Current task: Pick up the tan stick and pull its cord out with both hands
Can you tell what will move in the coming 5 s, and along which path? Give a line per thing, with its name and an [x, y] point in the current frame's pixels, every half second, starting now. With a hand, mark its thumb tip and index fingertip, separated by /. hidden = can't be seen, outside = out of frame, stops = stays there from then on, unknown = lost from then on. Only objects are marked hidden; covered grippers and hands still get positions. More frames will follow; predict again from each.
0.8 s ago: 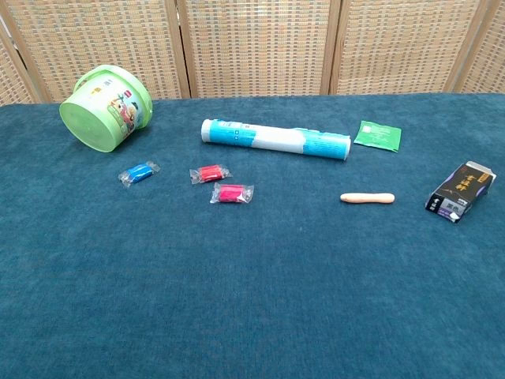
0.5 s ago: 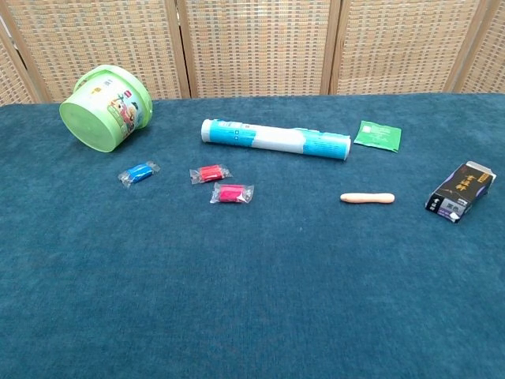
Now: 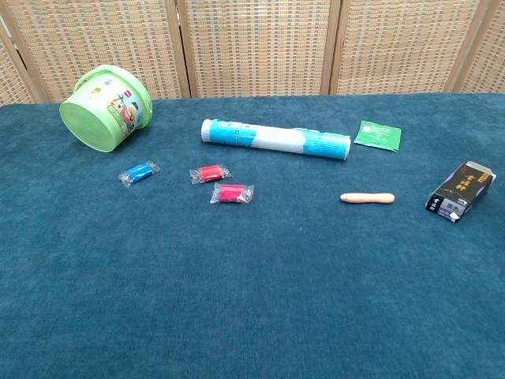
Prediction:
tan clay stick: [368, 198] [368, 198] [368, 198] [368, 198] [368, 198] [372, 197] [372, 178] [323, 138] [255, 134] [220, 152] [222, 156]
left robot hand: outside outside outside outside outside outside outside outside outside [69, 144]/[110, 80] [161, 160]/[187, 123]
right robot hand: outside [456, 167]/[437, 137] [406, 193]/[394, 175] [378, 198]/[369, 185] [369, 202]/[364, 191] [372, 201]/[370, 191] [372, 182]/[371, 172] [323, 142]/[325, 132] [254, 136]/[258, 127] [219, 153]/[223, 144] [220, 157]/[225, 148]

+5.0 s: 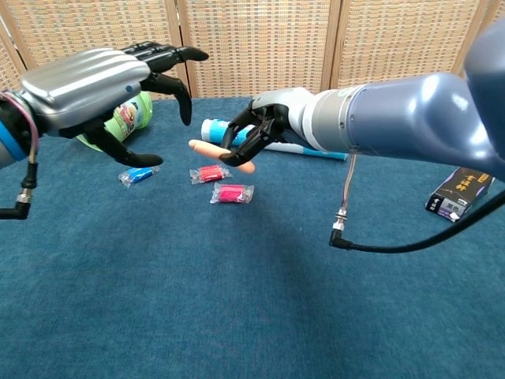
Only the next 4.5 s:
tan clay stick: [222, 156] [225, 157] [226, 157] [226, 157] [227, 154] [230, 151] [230, 144] [224, 130] [194, 96] [303, 109]
left robot hand: [161, 160]/[187, 123] [193, 156]/[208, 132] [208, 165]/[221, 145] [213, 166]/[224, 147] [216, 161]/[224, 146] [221, 156]/[225, 144] [214, 145]/[218, 135] [180, 120]/[185, 112] [87, 63]/[91, 54] outside
right robot hand: [220, 157]/[225, 148] [223, 159]/[228, 149] [225, 159]/[229, 149] [226, 158]/[231, 148] [228, 156]/[232, 147] [232, 153]/[236, 144] [246, 148]/[249, 141] [277, 147]/[279, 140] [315, 143]/[317, 136] [368, 128]/[369, 121]

